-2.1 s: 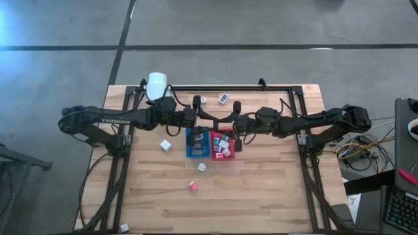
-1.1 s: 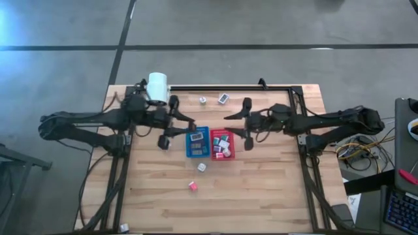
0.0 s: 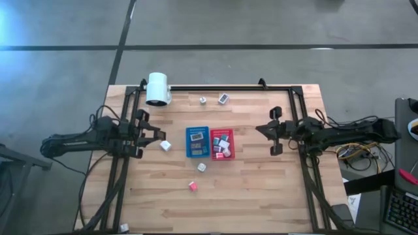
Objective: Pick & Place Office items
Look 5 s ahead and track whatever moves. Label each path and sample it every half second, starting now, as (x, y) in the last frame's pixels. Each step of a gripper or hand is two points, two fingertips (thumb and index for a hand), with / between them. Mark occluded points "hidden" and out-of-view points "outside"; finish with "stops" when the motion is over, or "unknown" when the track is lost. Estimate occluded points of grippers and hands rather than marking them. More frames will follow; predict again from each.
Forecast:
robot's left gripper: (160, 130)/(159, 138) (158, 131)/(157, 139) (158, 117)/(159, 125) (189, 121)/(190, 128) (199, 131)/(199, 137) (201, 133)/(201, 139) (200, 133)/(200, 140) (200, 133)/(200, 139) (190, 125)/(190, 126) (170, 125)/(170, 125) (165, 132)/(165, 132)

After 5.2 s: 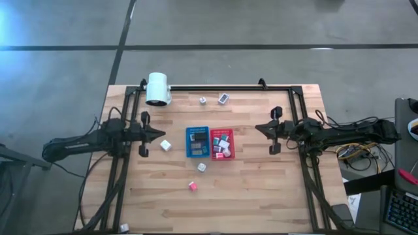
robot's right gripper: (255, 126)/(255, 126) (251, 123)/(251, 123) (236, 113)/(236, 113) (231, 104)/(231, 101) (211, 102)/(210, 92) (200, 105)/(201, 95) (202, 105)/(205, 96) (201, 103)/(205, 96) (200, 102)/(202, 98) (203, 103)/(204, 101) (208, 106)/(208, 105)

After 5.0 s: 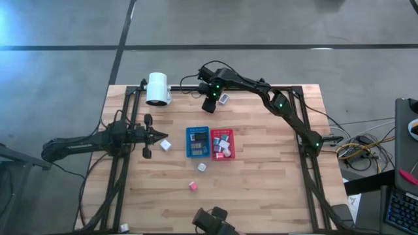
green and white round stamp: hidden hidden hidden hidden hidden hidden hidden (229, 83) (246, 95) (262, 107) (275, 118)
robot's right gripper: (208, 106)/(208, 105) (206, 106)/(208, 101) (204, 107)/(208, 99) (204, 109)/(206, 103) (204, 109)/(205, 106) (200, 102)/(201, 98) (200, 97)/(199, 92) (232, 89)/(231, 82) (271, 91)/(270, 84) (279, 107)/(279, 101) (274, 123)/(274, 117)

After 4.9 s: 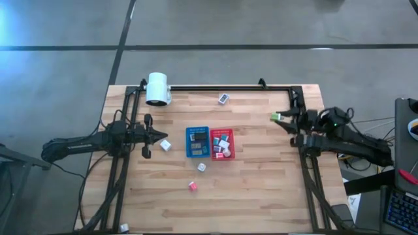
green and white round stamp: (276, 117) (272, 122) (268, 125) (269, 123) (258, 120) (238, 120) (228, 126) hidden hidden hidden (223, 142)
robot's right gripper: (276, 120)/(276, 114) (273, 125)/(273, 119) (268, 128)/(268, 122) (269, 127)/(269, 121) (263, 123)/(263, 118) (234, 120)/(235, 115) (223, 137)/(223, 132) (223, 146)/(223, 141) (223, 148)/(222, 141) (223, 145)/(223, 137) (237, 129)/(238, 120)

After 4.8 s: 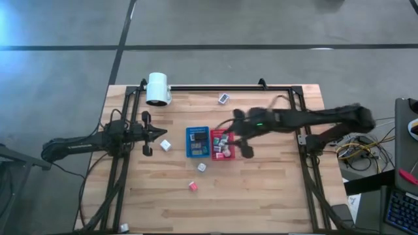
robot's left gripper: (167, 131)/(167, 132) (167, 131)/(167, 131) (167, 131)/(167, 132) (167, 131)/(167, 132) (167, 131)/(167, 132) (166, 124)/(166, 125) (189, 107)/(189, 107) (226, 95)/(227, 97) (229, 84)/(235, 92) (217, 86)/(224, 94) (226, 81)/(230, 89)
robot's right gripper: (225, 143)/(224, 134) (262, 124)/(262, 121) (272, 130)/(272, 130) (272, 134)/(272, 134) (270, 136)/(270, 136) stops

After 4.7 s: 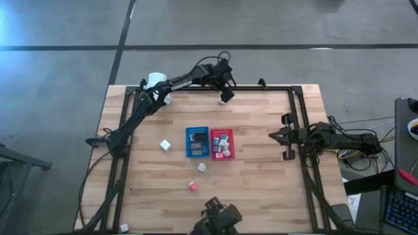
human hand: outside outside outside outside outside outside (249, 208)/(262, 201) (238, 199)/(255, 189) (234, 201)/(249, 189) (237, 203)/(252, 192) (242, 204)/(257, 195)
robot's left gripper: (221, 85)/(227, 93) (227, 78)/(229, 83) (191, 101)/(191, 101) (170, 120)/(170, 120) (169, 121)/(170, 121) stops
robot's right gripper: (269, 135)/(269, 135) (269, 136)/(269, 136) (266, 137)/(266, 137) (261, 135)/(261, 135) (254, 113)/(254, 113) (235, 96)/(235, 96) (228, 91)/(227, 90) (226, 96)/(221, 90) (226, 102)/(220, 97) (225, 104)/(220, 99) (225, 100)/(223, 97)

